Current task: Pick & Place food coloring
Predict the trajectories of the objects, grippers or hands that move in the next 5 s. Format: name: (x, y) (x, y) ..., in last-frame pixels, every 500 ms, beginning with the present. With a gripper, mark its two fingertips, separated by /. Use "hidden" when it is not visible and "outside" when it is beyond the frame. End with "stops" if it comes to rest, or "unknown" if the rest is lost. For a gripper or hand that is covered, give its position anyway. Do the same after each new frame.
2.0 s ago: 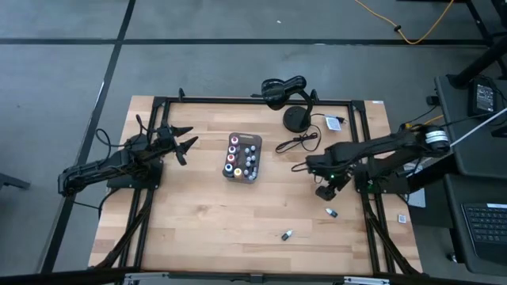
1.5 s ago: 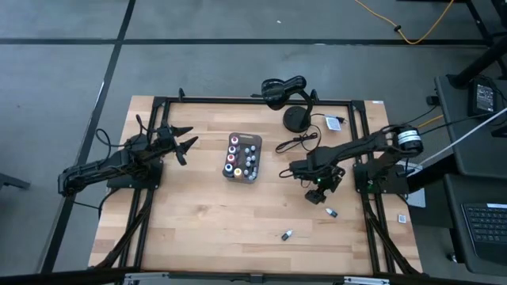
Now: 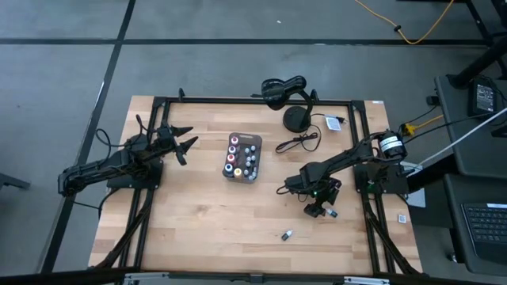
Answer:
small food coloring bottle: (331, 212) (331, 212) (331, 212) (332, 211) (327, 209) (301, 193) (264, 168) (239, 154) (238, 158) (240, 165) (242, 164)
robot's right gripper: (324, 216)/(332, 206) (325, 217)/(333, 206) (326, 216)/(333, 206) (328, 213)/(332, 208) (328, 212)/(330, 210) (303, 201)/(304, 199) (259, 169)/(260, 167) (247, 155)/(249, 153) (245, 160)/(246, 158) (246, 163)/(247, 161) (248, 167)/(248, 164)

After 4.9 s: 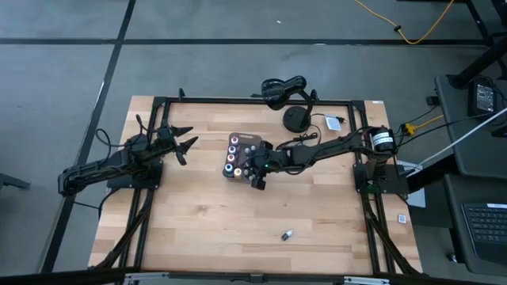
small food coloring bottle: (242, 165) (242, 160) (242, 162) (242, 162) (241, 161) (240, 158) (241, 149) (242, 146) (242, 148) stops
robot's right gripper: (248, 167)/(249, 165) (248, 161)/(249, 159) (250, 162)/(250, 160) (250, 162)/(251, 160) (250, 163)/(251, 160) (250, 160)/(250, 158) (246, 148)/(247, 146) (245, 138)/(247, 136) (242, 146)/(243, 144) (241, 147)/(242, 145) (240, 151)/(241, 149)

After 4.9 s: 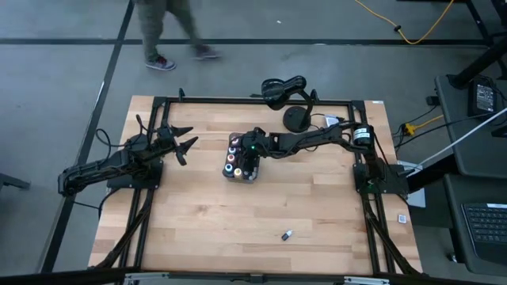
robot's right gripper: (240, 151)/(241, 149) (239, 155)/(242, 147) (240, 147)/(244, 140) (259, 170)/(267, 166) (293, 200)/(303, 200) (286, 218)/(296, 222) (290, 222)/(299, 227) (292, 227)/(300, 231) (287, 227)/(296, 232) (283, 229)/(291, 234) (281, 229)/(290, 233)

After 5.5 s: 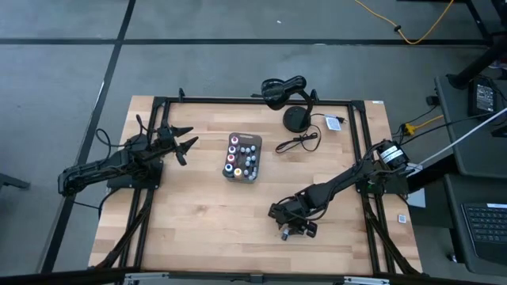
small food coloring bottle: (285, 234) (286, 234) (286, 234) (286, 234) (286, 234) (286, 234) (286, 234) (286, 235) (286, 233) (273, 216) (253, 193)
robot's right gripper: (279, 228)/(287, 232) (278, 226)/(287, 230) (278, 226)/(287, 230) (281, 226)/(290, 228) (281, 227)/(290, 229) (282, 228)/(291, 229) (284, 229)/(293, 229) (284, 231)/(292, 231) (287, 231)/(288, 231) (280, 215)/(282, 214) (257, 180)/(258, 178)

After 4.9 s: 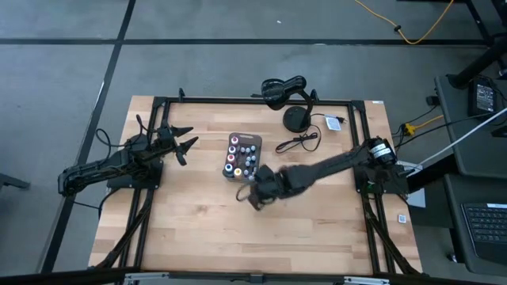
small food coloring bottle: (254, 196) (247, 178) (241, 159) stops
robot's right gripper: (262, 189)/(263, 188) (243, 153)/(244, 152) (241, 155)/(242, 153) (242, 158)/(242, 157) (240, 155)/(241, 154) (239, 154)/(240, 152) (238, 158)/(238, 156) (238, 156)/(238, 154) (237, 158)/(239, 152) (240, 154)/(242, 148) (259, 150)/(261, 145)

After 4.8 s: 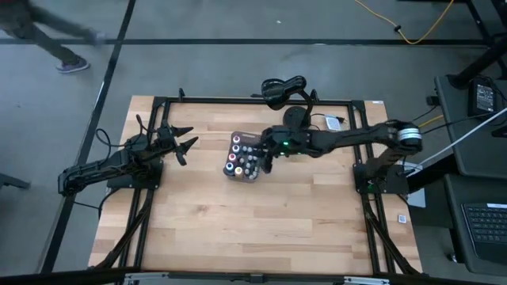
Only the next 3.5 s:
robot's right gripper: (250, 152)/(253, 147) (275, 149)/(277, 145) (306, 169)/(303, 163) (314, 158)/(312, 153) (317, 161)/(316, 155) (317, 152)/(318, 148) stops

